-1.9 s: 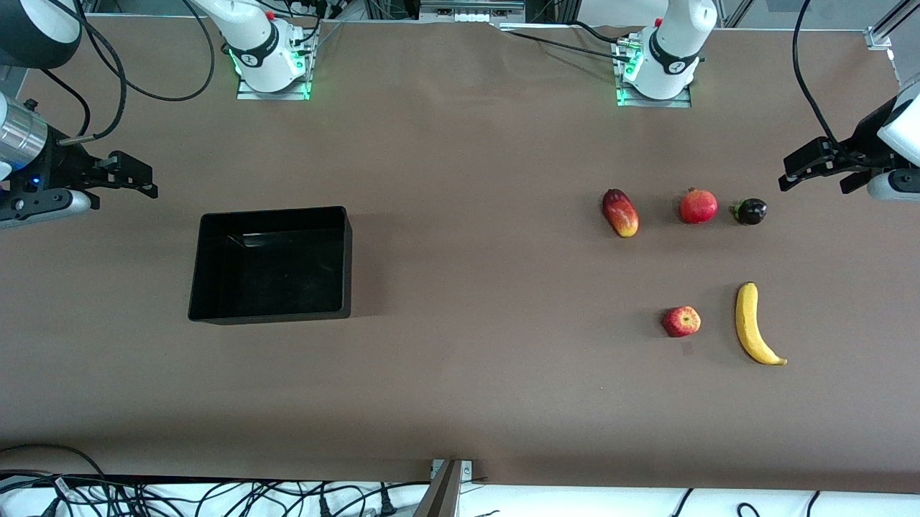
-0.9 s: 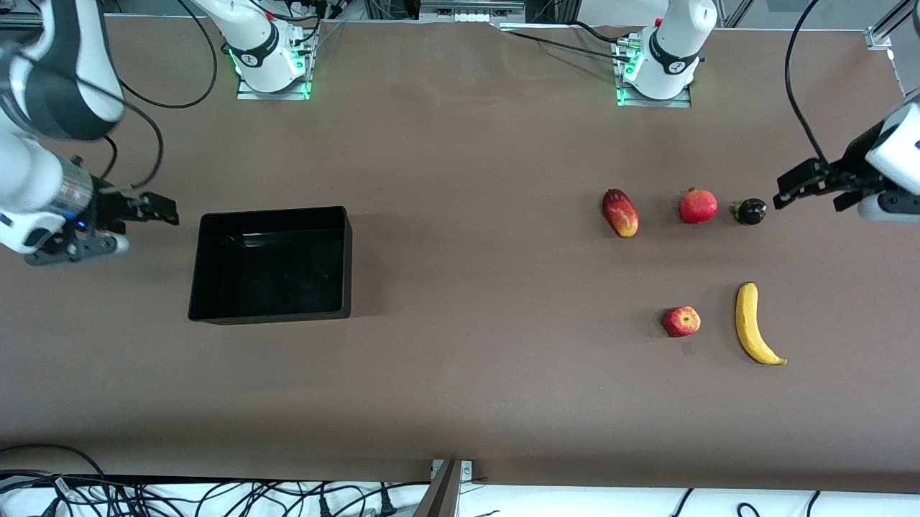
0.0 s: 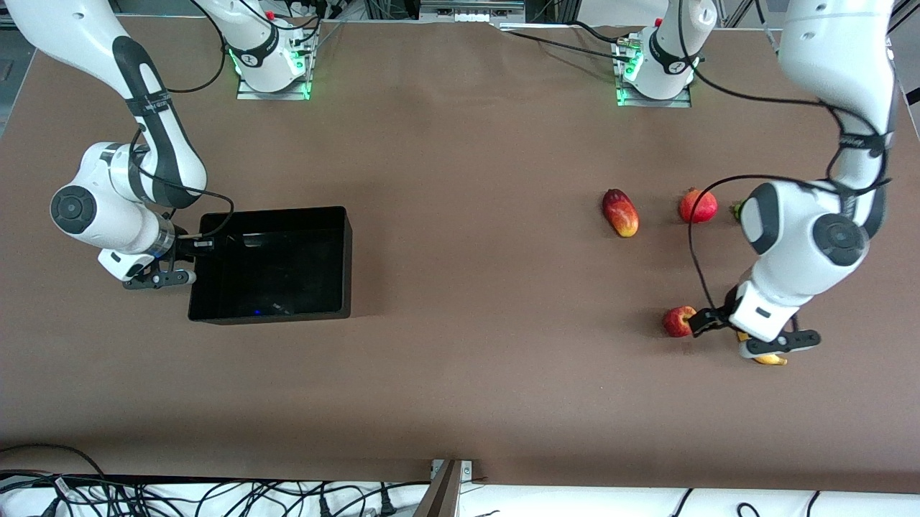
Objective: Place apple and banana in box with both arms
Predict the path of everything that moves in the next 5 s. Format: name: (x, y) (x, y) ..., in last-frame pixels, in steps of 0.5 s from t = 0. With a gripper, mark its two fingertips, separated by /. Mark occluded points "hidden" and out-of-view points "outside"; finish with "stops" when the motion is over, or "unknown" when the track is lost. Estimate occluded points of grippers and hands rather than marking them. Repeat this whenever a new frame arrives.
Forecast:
black box: (272, 266) (273, 266) (319, 259) (422, 253) (509, 268) (520, 279) (518, 279) (510, 279) (510, 277) (510, 267) (510, 265)
red apple: (681, 320) (681, 320) (681, 320) (681, 320) (681, 320) (694, 305) (681, 276) (595, 252) (545, 243) hidden hidden
robot's left gripper: (696, 333)/(737, 327) (666, 343)/(704, 335) (664, 341)/(702, 333) (660, 334)/(697, 327) (667, 333)/(694, 330) (686, 313)/(716, 310) (660, 286)/(690, 279) (583, 266)/(611, 256) (520, 249)/(548, 240) (473, 242)/(499, 235) (471, 249)/(496, 241)
robot's right gripper: (190, 258)/(218, 255) (205, 254)/(206, 254) (229, 261)/(231, 261) (346, 249)/(347, 248) (431, 254)/(433, 254) (447, 259)/(449, 259) (432, 266)/(450, 267) (304, 282)/(351, 286) (164, 235)/(215, 235) (115, 190)/(166, 189) (115, 192)/(168, 190)

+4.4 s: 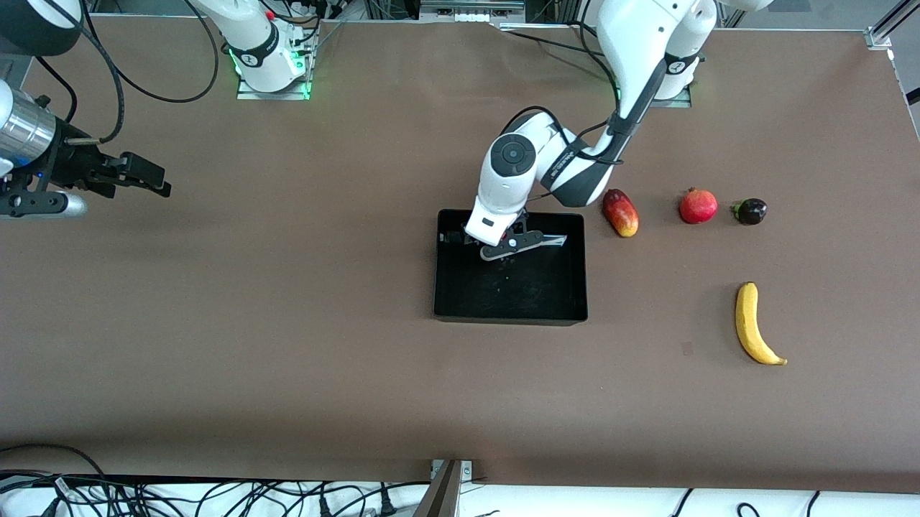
yellow banana: (755, 326) (755, 326) (755, 326) (755, 326) (755, 326) (755, 326) (736, 314) (704, 293) (640, 265) (560, 259) (538, 273)
robot's left gripper: (477, 243)/(502, 235) (471, 248)/(496, 239) (471, 251)/(499, 242) (508, 258)/(545, 242) (645, 290)/(688, 284) (738, 311)/(781, 319) (731, 321)/(764, 329) (715, 310)/(729, 314) (617, 268)/(632, 270) (540, 254)/(555, 255) (515, 271)/(528, 271)
robot's right gripper: (115, 192)/(166, 192) (116, 192)/(169, 190) (100, 190)/(156, 189) stops

